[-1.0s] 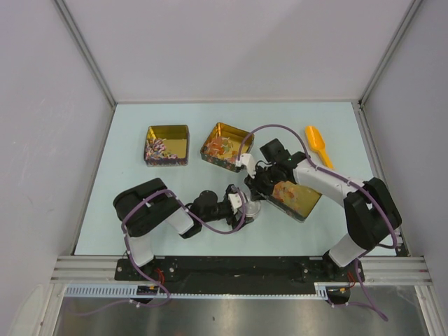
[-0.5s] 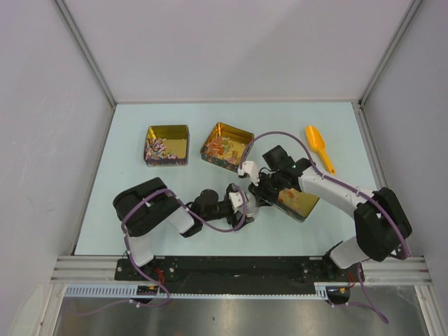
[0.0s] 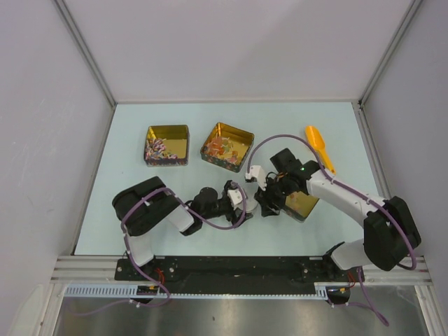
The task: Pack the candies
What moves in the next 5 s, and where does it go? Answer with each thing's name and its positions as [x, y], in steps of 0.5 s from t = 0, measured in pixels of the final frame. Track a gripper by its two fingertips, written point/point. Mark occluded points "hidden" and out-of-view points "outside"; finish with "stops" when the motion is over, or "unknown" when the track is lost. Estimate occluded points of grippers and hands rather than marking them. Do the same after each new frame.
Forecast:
clear lidded candy jar: [247, 205] [247, 207] [248, 209] [247, 207] [246, 205] [246, 204] [246, 203] [245, 201] [242, 200] [241, 197] [241, 194]
robot's left gripper: [243, 194]/[253, 214] [241, 197]/[248, 219] [242, 200]/[248, 222] [243, 196]/[250, 218] [241, 195]/[249, 216] [240, 194]/[249, 215] [241, 193]/[250, 214] [241, 192]/[250, 213] [240, 189]/[249, 210] [233, 191]/[244, 209] [226, 190]/[237, 208]
robot's right gripper: [262, 215]/[265, 205] [253, 206]/[258, 190] [247, 206]/[251, 192] [248, 205]/[253, 189] [247, 207]/[252, 192] [242, 199]/[247, 188] [247, 191]/[247, 189] [253, 200]/[256, 193] [248, 201]/[254, 184] [242, 199]/[250, 181] [235, 197]/[244, 179]

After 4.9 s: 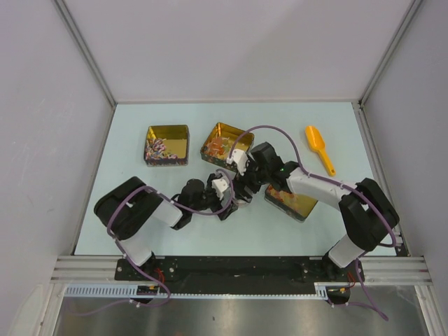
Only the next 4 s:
robot's left gripper: [227, 190]/[238, 207] [229, 189]/[240, 207] [225, 187]/[236, 204] [221, 181]/[232, 198] [220, 182]/[229, 200] [205, 129]/[218, 150] [175, 123]/[194, 145] [123, 107]/[156, 120] unknown
robot's right gripper: [236, 197]/[244, 179] [239, 194]/[249, 176] [238, 190]/[249, 172] [236, 192]/[246, 174] [240, 195]/[247, 175] [253, 176]/[264, 154] [273, 157]/[292, 134] [305, 124]/[338, 110] unknown

